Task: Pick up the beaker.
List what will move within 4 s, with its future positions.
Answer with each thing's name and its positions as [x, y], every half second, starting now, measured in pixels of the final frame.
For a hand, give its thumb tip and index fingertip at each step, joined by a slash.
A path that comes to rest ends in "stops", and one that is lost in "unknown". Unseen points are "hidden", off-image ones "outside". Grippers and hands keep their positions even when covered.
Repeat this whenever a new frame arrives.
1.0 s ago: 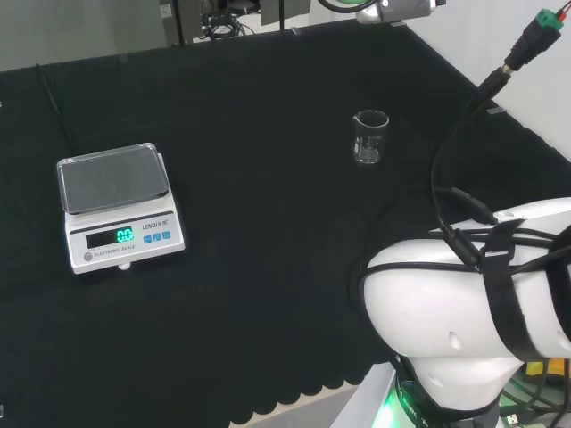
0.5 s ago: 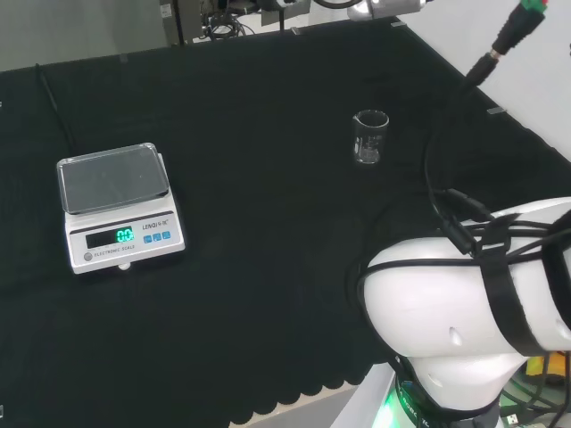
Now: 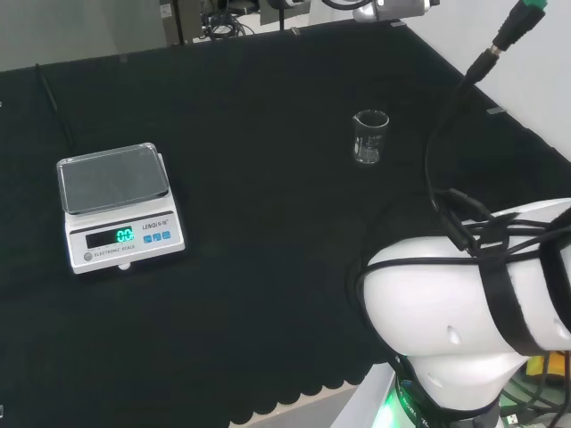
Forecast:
white and silver robot hand: [272, 2]/[360, 15] [287, 26]/[362, 46] [314, 64]/[377, 84] [339, 97]/[391, 117] [350, 107]/[393, 127] [347, 117]/[385, 136] [346, 126]/[382, 144] [345, 135]/[375, 151] [350, 138]/[366, 156]

